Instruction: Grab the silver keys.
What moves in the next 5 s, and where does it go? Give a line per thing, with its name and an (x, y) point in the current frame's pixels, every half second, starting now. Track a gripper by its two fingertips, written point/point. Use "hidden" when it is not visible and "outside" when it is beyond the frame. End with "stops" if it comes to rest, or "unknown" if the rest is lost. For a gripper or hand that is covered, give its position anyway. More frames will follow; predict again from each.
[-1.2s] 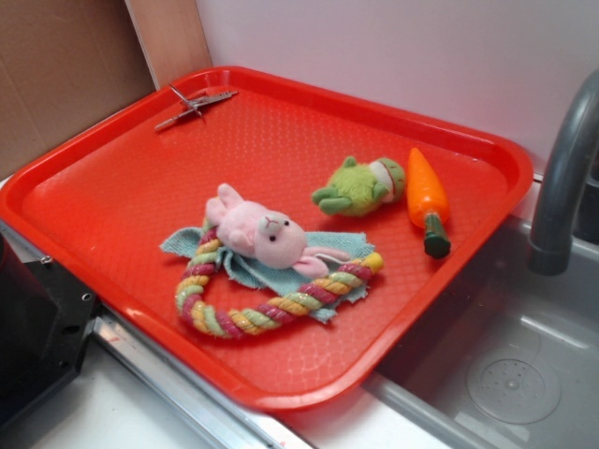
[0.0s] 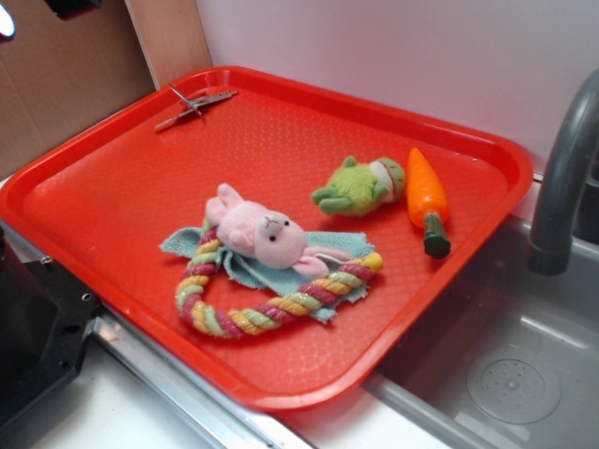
robot's right gripper: (23, 34)/(93, 10) (23, 33)/(94, 9) (45, 38)/(113, 11) (101, 76)/(161, 42) (126, 96)/(181, 67) (162, 91)/(215, 62) (165, 81)/(219, 50) (164, 88)/(217, 59) (160, 105)/(213, 79) (173, 121)/(214, 104) (186, 118)/(203, 111)

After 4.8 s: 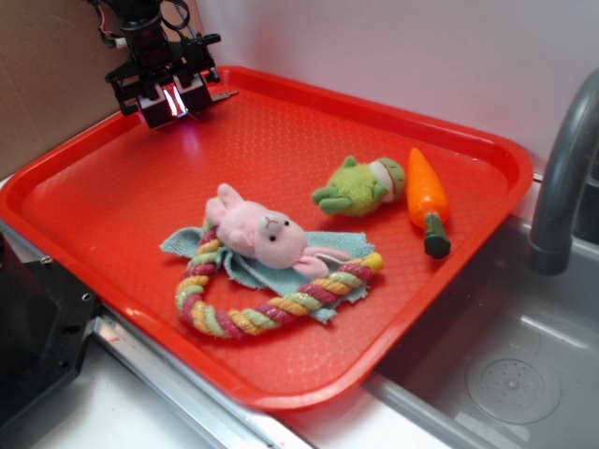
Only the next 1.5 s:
silver keys: (196, 107) (192, 108) (133, 77) hidden
robot's right gripper: (181, 117)/(205, 108) (184, 123)/(199, 118) (141, 57)/(158, 53) outside

